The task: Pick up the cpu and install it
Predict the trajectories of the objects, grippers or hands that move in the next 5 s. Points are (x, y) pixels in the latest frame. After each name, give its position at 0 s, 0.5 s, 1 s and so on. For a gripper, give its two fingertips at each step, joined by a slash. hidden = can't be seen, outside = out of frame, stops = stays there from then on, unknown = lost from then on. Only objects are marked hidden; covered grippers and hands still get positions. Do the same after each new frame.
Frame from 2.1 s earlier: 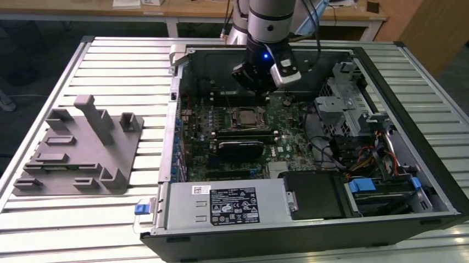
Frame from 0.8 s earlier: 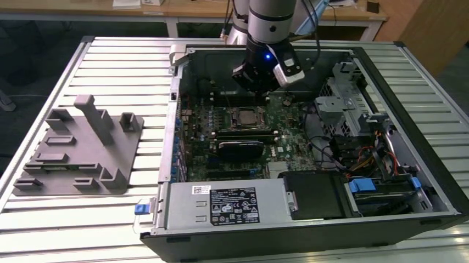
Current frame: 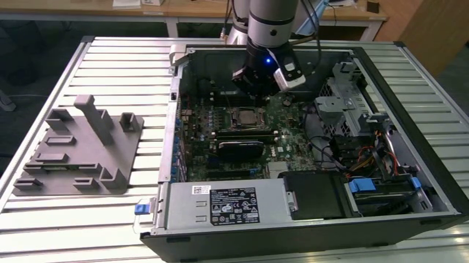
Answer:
gripper: (257, 105)/(257, 105) (257, 105)/(257, 105) (259, 106)/(258, 106) (257, 106)/(257, 106) (256, 107)/(256, 107) (254, 107)/(253, 107) (251, 107)/(251, 107) (250, 110)/(250, 110) (248, 101)/(248, 101) stops

